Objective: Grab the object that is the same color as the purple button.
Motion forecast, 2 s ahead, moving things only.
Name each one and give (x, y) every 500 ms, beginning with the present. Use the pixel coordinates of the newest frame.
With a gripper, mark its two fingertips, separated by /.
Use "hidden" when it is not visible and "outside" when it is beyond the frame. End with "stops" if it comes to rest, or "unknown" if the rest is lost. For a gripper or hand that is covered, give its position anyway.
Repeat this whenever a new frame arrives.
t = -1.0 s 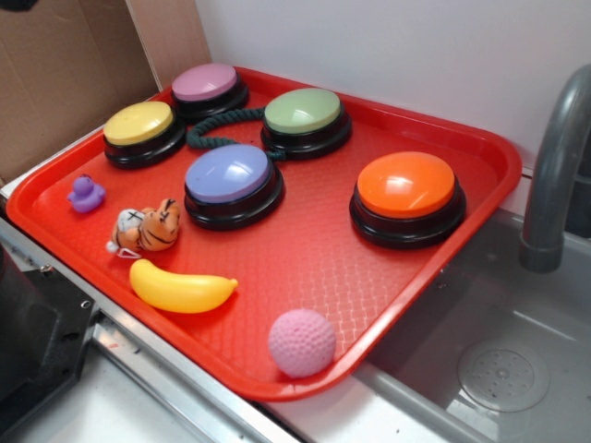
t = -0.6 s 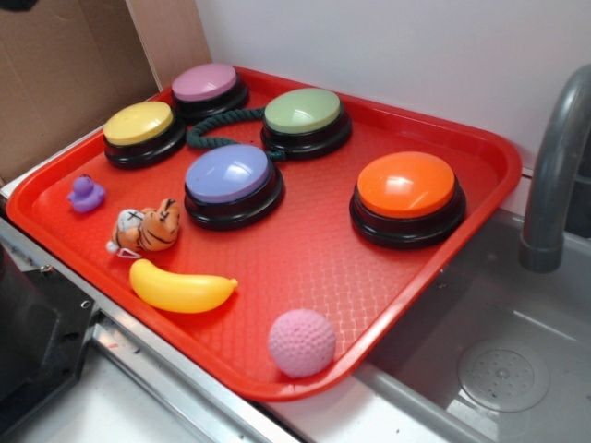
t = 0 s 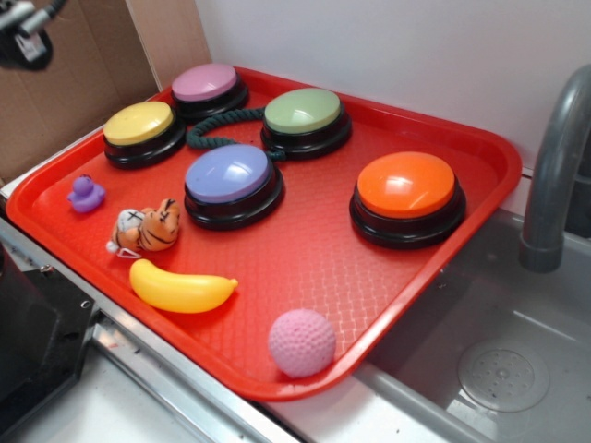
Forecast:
purple rubber duck: (86, 194) (86, 194) (86, 194) (84, 195) (78, 183)
robot's right gripper: outside/(40, 68) outside/(61, 140) (47, 174)/(109, 177) (68, 190)/(116, 192) (72, 176)/(110, 179)

